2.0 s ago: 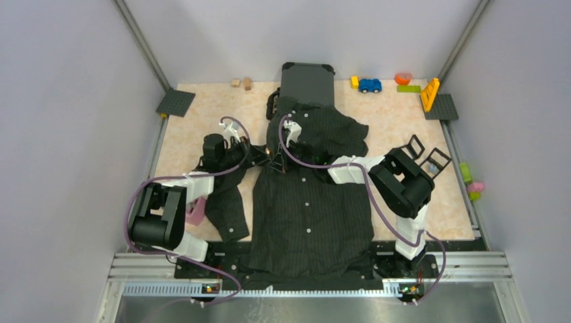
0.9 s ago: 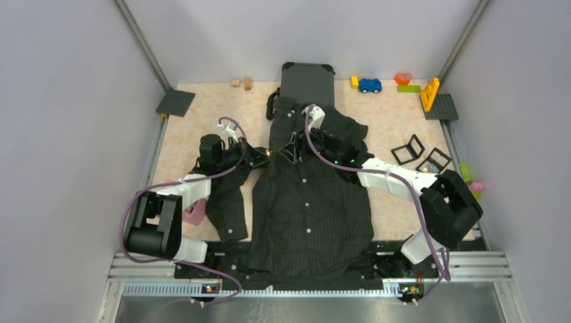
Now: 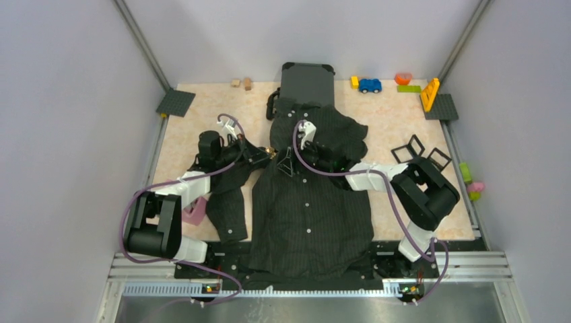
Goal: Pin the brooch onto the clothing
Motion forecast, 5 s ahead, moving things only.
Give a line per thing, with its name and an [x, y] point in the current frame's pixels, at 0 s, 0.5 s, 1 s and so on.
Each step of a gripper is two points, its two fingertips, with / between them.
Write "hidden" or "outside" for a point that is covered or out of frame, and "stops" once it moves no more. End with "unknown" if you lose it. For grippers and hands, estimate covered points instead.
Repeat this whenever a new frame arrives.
robot's right gripper: [277, 164]/[286, 158] [276, 165]/[284, 159] [273, 161]/[277, 159] [272, 161]/[272, 161] [272, 163]/[274, 162] [284, 161]/[289, 158] [284, 158]/[288, 155] [276, 153]/[278, 151] [275, 154]/[277, 152] [273, 153]/[275, 152] [270, 152]/[272, 151]

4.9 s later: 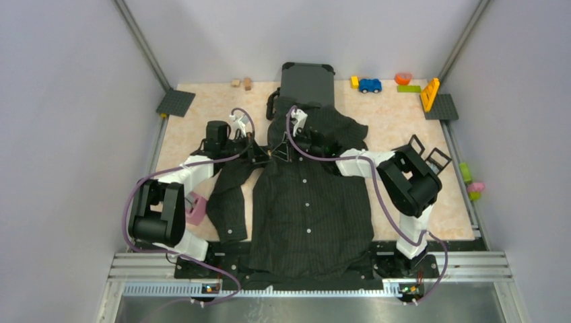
robot's left gripper: [273, 159]/[273, 159] [270, 160]/[271, 160] [270, 163]/[270, 163] [256, 165]/[273, 160] [234, 131]/[256, 131] [220, 143]/[244, 144] [216, 144]/[241, 144] stops
robot's right gripper: [271, 152]/[272, 151] [270, 152]/[271, 151] [277, 150]/[278, 149] [280, 147]/[285, 145] [323, 143]/[335, 141] [395, 151]/[409, 156] [421, 161]/[433, 167] [427, 163]/[436, 166] [428, 165]/[436, 168] [427, 167]/[434, 169] [426, 166]/[431, 167]

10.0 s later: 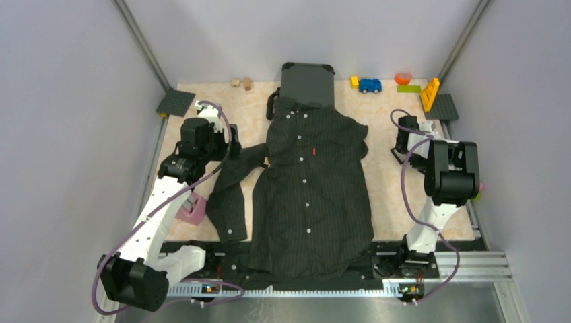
gold leaf-shaped brooch: hidden hidden hidden hidden hidden hidden [311, 167] [301, 175] [297, 184] [297, 186] [295, 180]
robot's left gripper: [214, 146]/[240, 146] [214, 146]/[240, 146] [214, 146]/[240, 146] [214, 145]/[239, 146] [215, 144]/[241, 145] [229, 145]/[252, 148] [275, 161]/[289, 173] [287, 170]/[294, 182] [295, 180]/[298, 187] [295, 182]/[296, 185] [295, 183]/[295, 183]
robot's right gripper: [431, 170]/[438, 170] [434, 169]/[440, 169] [436, 170]/[438, 170] [439, 168]/[439, 168] [432, 162]/[432, 162] [384, 148]/[384, 148] [326, 163]/[326, 162] [306, 176]/[306, 176] [301, 183]/[301, 183] [301, 185]/[301, 185] [300, 181]/[300, 179]

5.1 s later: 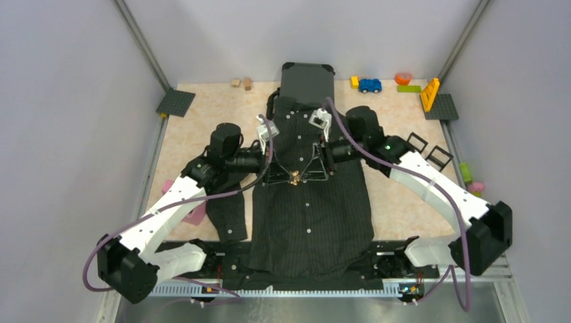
gold leaf-shaped brooch: [294, 178] [284, 155] [285, 156] [284, 157] [283, 157] [281, 155] [277, 152] [269, 149] [255, 147] [247, 146] [250, 149]
robot's left gripper: [293, 177]/[293, 177] [282, 156]/[282, 156] [283, 157]/[283, 157] [284, 158]/[284, 158] [283, 157]/[283, 158] [282, 157]/[282, 157] [278, 154]/[278, 154] [267, 148]/[267, 148] [255, 151]/[255, 151] [246, 147]/[246, 147] [247, 149]/[247, 149]
robot's right gripper: [299, 178]/[302, 171] [303, 161]/[308, 154] [293, 157]/[296, 152] [287, 158]/[289, 155] [284, 156]/[285, 154] [281, 156]/[282, 155] [285, 158]/[289, 152] [297, 151]/[305, 146] [285, 163]/[295, 161] [272, 153]/[280, 151] [267, 151]/[275, 149]

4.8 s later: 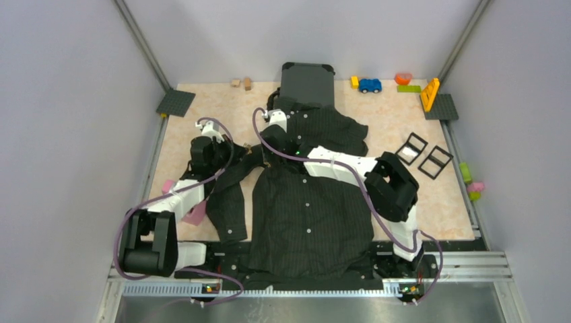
gold leaf-shaped brooch: [248, 148] [255, 151] hidden hidden hidden hidden hidden hidden [272, 146] stops
robot's left gripper: [247, 149]/[247, 149] [254, 150]/[254, 150] [265, 151]/[266, 151] [268, 151]/[269, 151] [271, 150]/[271, 150] [271, 149]/[271, 149] [272, 144]/[272, 144] [270, 146]/[270, 146] [273, 148]/[273, 148] stops
robot's right gripper: [265, 151]/[273, 149] [271, 152]/[275, 151] [276, 152]/[276, 152] [276, 152]/[276, 152] [276, 153]/[276, 153] [275, 154]/[275, 154] [274, 157]/[278, 156] [295, 140]/[307, 138] [292, 150]/[297, 149] [283, 152]/[286, 151] [279, 153]/[280, 152]

